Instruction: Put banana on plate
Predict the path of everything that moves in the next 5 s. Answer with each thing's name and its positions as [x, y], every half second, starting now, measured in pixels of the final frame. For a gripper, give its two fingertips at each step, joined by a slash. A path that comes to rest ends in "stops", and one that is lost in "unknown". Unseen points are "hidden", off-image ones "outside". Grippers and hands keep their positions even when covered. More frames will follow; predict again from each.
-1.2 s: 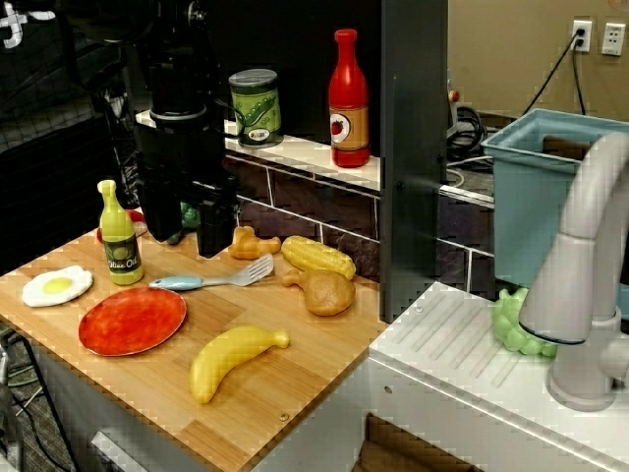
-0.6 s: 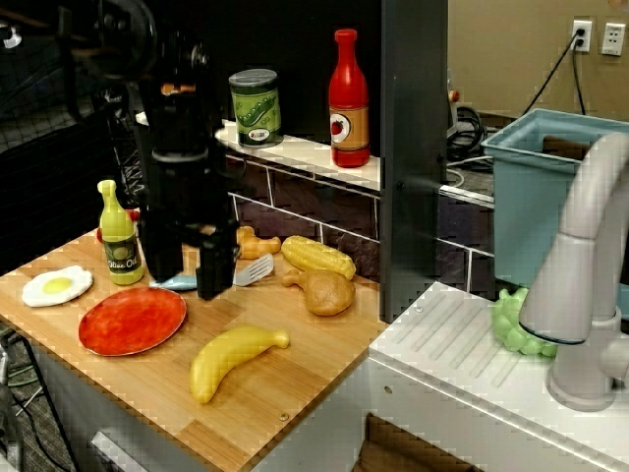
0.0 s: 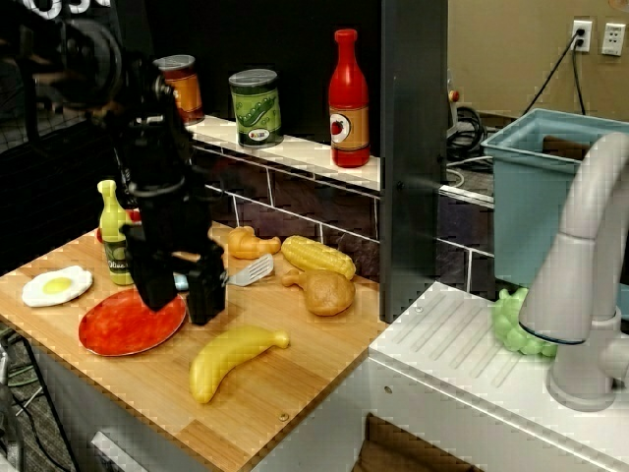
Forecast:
yellow banana: [232, 356] [232, 356] [232, 356] [232, 356] [232, 356] [229, 352] [213, 331] [187, 298] [137, 256] [120, 282] [124, 313]
black robot gripper: [159, 307]/[203, 323] [186, 324]/[228, 339] [207, 325]/[247, 339] [193, 340]/[233, 355] [181, 361]/[219, 379] [180, 362]/[219, 378] [166, 345]/[202, 359] [142, 315]/[176, 326] [93, 271]/[125, 283] [72, 285]/[104, 298] [72, 283]/[108, 297]

